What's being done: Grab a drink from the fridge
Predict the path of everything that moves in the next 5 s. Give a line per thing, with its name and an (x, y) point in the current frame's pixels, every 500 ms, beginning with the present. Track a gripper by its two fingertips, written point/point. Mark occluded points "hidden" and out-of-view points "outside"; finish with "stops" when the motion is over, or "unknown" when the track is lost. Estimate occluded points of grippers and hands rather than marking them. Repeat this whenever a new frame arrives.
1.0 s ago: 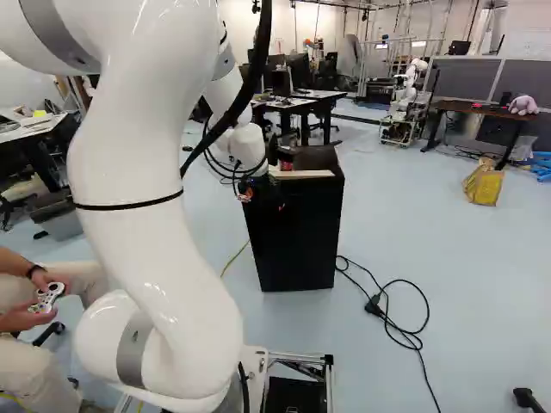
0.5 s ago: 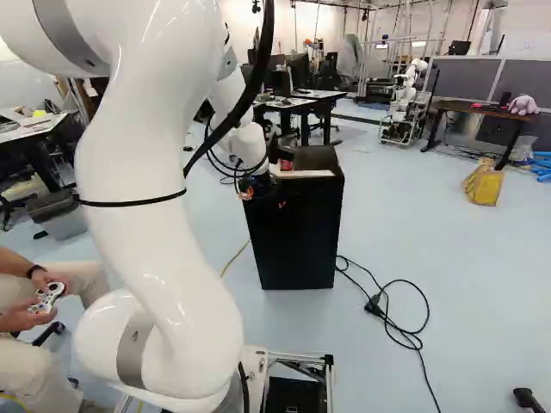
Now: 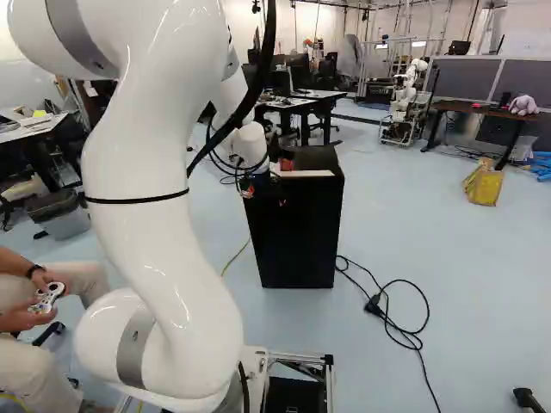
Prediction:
robot's right gripper: (256, 194)/(283, 205) (256, 193)/(283, 204) (255, 196)/(282, 207) (253, 198)/(282, 209) (256, 189)/(287, 197) (256, 175)/(288, 179) (253, 158)/(287, 158) (256, 155)/(290, 153) (256, 162)/(289, 159) (259, 168)/(291, 166) (265, 165)/(296, 164)

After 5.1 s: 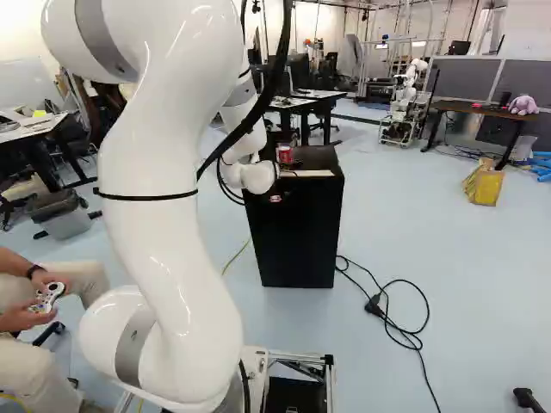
red soda can: (285, 158) (285, 158) (285, 158) (285, 158) (286, 155) (286, 148) (285, 146) (281, 149) (276, 155) (267, 165) (260, 178)
robot's right gripper: (267, 164)/(297, 163) (272, 160)/(301, 160) (274, 158)/(302, 158) (277, 158)/(299, 157) (283, 154)/(294, 154) (283, 146)/(294, 146) (282, 145)/(293, 145) (279, 147)/(290, 147) (273, 152)/(285, 151) (265, 162)/(278, 162) (257, 176)/(271, 176)

